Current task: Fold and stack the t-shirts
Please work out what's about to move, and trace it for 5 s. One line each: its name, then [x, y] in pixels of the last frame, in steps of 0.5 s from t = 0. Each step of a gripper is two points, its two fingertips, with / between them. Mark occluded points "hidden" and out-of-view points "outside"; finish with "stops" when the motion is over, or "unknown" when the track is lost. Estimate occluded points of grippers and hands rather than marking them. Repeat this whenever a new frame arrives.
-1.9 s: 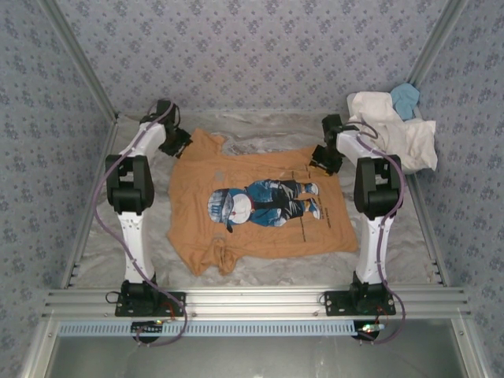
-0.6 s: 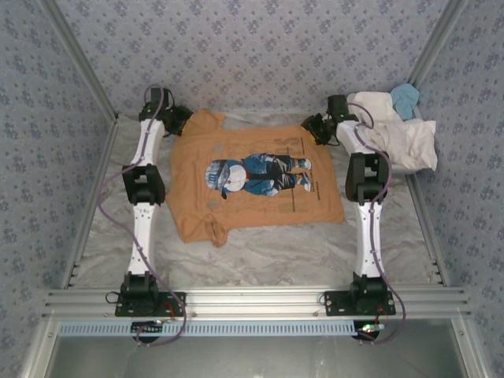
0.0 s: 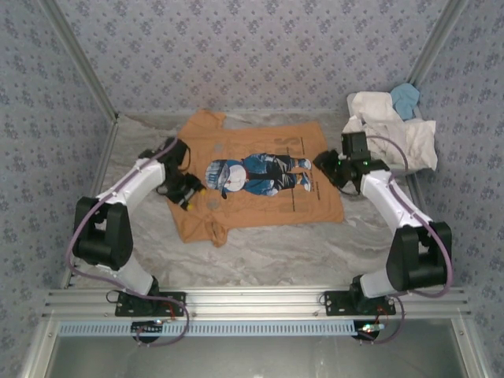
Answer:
orange printed t-shirt: [249, 177] [249, 177] [249, 177] [249, 177] [248, 179] [246, 183] stops
robot's left gripper: [193, 205]/[201, 195] [204, 218]/[210, 206] [207, 222]/[212, 213] [205, 220]/[205, 220] [185, 248]/[185, 248] [183, 262]/[183, 262] stops
robot's right gripper: [316, 163]/[325, 173] [310, 196]/[322, 205] [309, 199]/[321, 207] [314, 199]/[325, 207] [335, 217]/[343, 226] [336, 220]/[341, 225] [340, 222]/[341, 223] [333, 226]/[341, 234] [332, 231]/[339, 237] [331, 221]/[339, 228] [329, 225]/[337, 232]

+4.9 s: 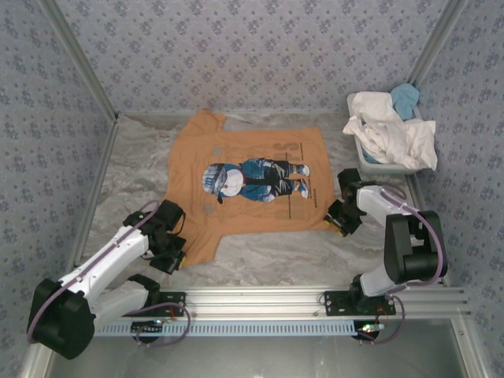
orange printed t-shirt: [243, 186] [243, 186] [246, 188] [247, 187] [248, 179] [249, 171] stops
robot's left gripper: [180, 265]/[180, 265] [180, 264]/[180, 264] [178, 264]/[178, 264] [187, 233]/[187, 233] [191, 179]/[191, 179] [193, 161]/[193, 161] [194, 155]/[194, 155] [190, 155]/[190, 155] [185, 155]/[185, 155] [177, 161]/[186, 154] [195, 183]/[202, 176]
robot's right gripper: [329, 224]/[338, 231] [330, 229]/[338, 235] [335, 229]/[336, 229] [333, 230]/[333, 230] [331, 201]/[331, 201] [330, 193]/[330, 194] [330, 193]/[331, 193] [331, 190]/[332, 191] [330, 184]/[332, 186] [329, 181]/[335, 187] [316, 186]/[320, 189]

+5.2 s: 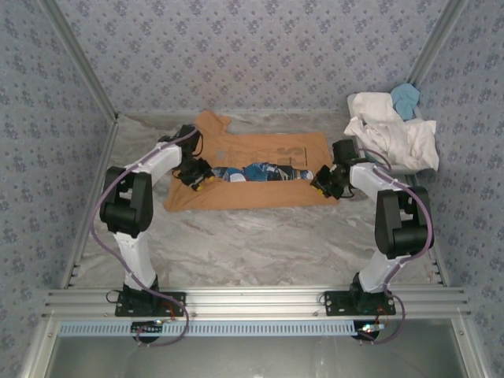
orange printed t-shirt: [250, 167] [250, 167] [250, 167] [250, 167] [250, 167] [248, 167] [245, 169] [242, 170] [240, 170] stops
robot's left gripper: [202, 186]/[209, 180] [206, 178]/[208, 176] [210, 167]/[210, 167] [226, 160]/[226, 160] [231, 162]/[231, 162] [227, 162]/[241, 159] [201, 162]/[204, 159] [193, 176]/[195, 174] [189, 185]/[193, 181] [188, 200]/[191, 198] [186, 202]/[188, 199]
robot's right gripper: [313, 187]/[317, 191] [304, 183]/[309, 188] [305, 181]/[309, 185] [305, 182]/[310, 186] [305, 182]/[309, 186] [304, 182]/[308, 186] [294, 176]/[297, 179] [245, 168]/[249, 171] [222, 164]/[229, 166] [218, 170]/[225, 172] [220, 172]/[224, 173]

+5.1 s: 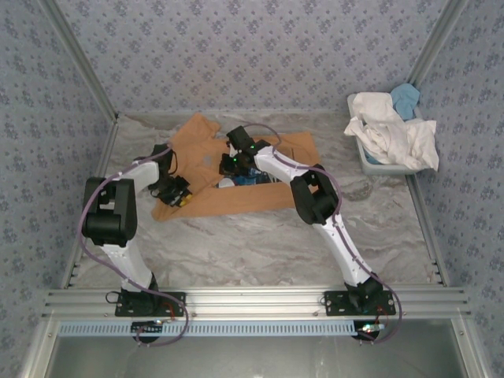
orange printed t-shirt: [237, 171] [237, 171] [237, 171] [238, 173] [240, 177] [242, 194] [245, 214] stops
robot's left gripper: [186, 202]/[188, 199] [185, 203]/[187, 200] [175, 194]/[183, 187] [173, 210]/[179, 203] [166, 213]/[171, 208] [170, 239]/[175, 234] [163, 251]/[168, 245] [181, 154]/[188, 148] [192, 142]/[202, 137] [201, 145]/[211, 141] [203, 145]/[203, 145]
robot's right gripper: [222, 173]/[223, 173] [225, 168]/[225, 168] [240, 168]/[246, 170] [299, 189]/[304, 192] [308, 200]/[313, 203] [317, 228]/[324, 231] [319, 242]/[329, 247] [318, 180]/[330, 185] [313, 171]/[326, 176] stops

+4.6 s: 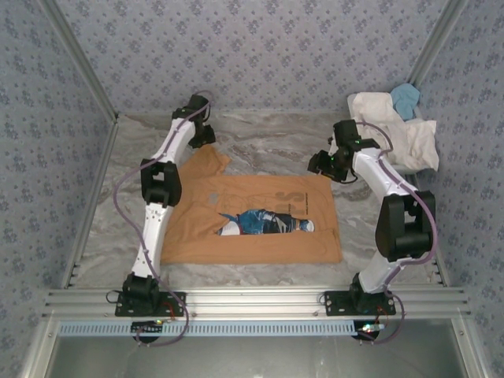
orange printed t-shirt: [245, 214] [245, 214] [245, 214] [245, 214] [245, 214] [245, 214] [245, 214] [245, 214] [245, 221] [245, 227] [245, 233]
robot's left gripper: [201, 145]/[210, 142] [203, 146]/[203, 146] [205, 145]/[205, 145] [205, 143]/[205, 143] [200, 144]/[206, 141] [199, 147]/[207, 145] [201, 146]/[204, 145] [203, 147]/[203, 147] [184, 155]/[184, 155] [165, 184]/[165, 184] [156, 220]/[156, 220]
robot's right gripper: [311, 170]/[324, 175] [316, 169]/[327, 176] [326, 168]/[335, 173] [320, 175]/[328, 178] [322, 176]/[324, 177] [319, 177]/[320, 177] [319, 177]/[319, 177] [317, 174]/[318, 174] [320, 172]/[321, 172] [327, 192]/[328, 193] [334, 206]/[334, 207]

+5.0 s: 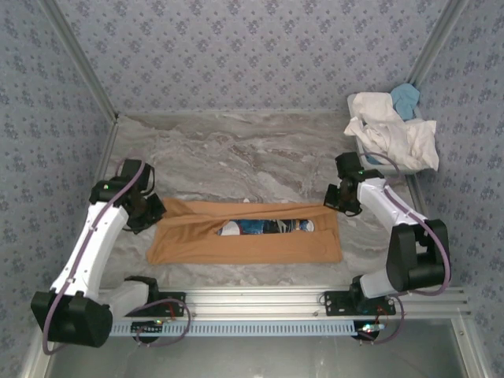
orange printed t-shirt: [245, 233] [246, 235] [247, 235] [247, 235] [247, 236] [247, 236] [247, 236] [247, 236] [247, 236] [248, 231] [252, 219]
robot's left gripper: [155, 220]/[155, 220] [157, 246]/[157, 246] [159, 260]/[159, 260] [161, 259]/[161, 259] [155, 245]/[168, 235] [161, 215]/[170, 208] [157, 215]/[157, 214] [176, 192]/[178, 191] [194, 197]/[195, 196] [204, 206]/[205, 206] [215, 199]/[215, 199]
robot's right gripper: [333, 206]/[334, 206] [337, 221]/[337, 221] [336, 225]/[337, 225] [334, 226]/[340, 228] [335, 222]/[342, 225] [335, 236]/[336, 236] [335, 215]/[337, 215] [329, 219]/[330, 219] [343, 235]/[347, 237] [317, 211]/[322, 213] [315, 207]/[318, 209]

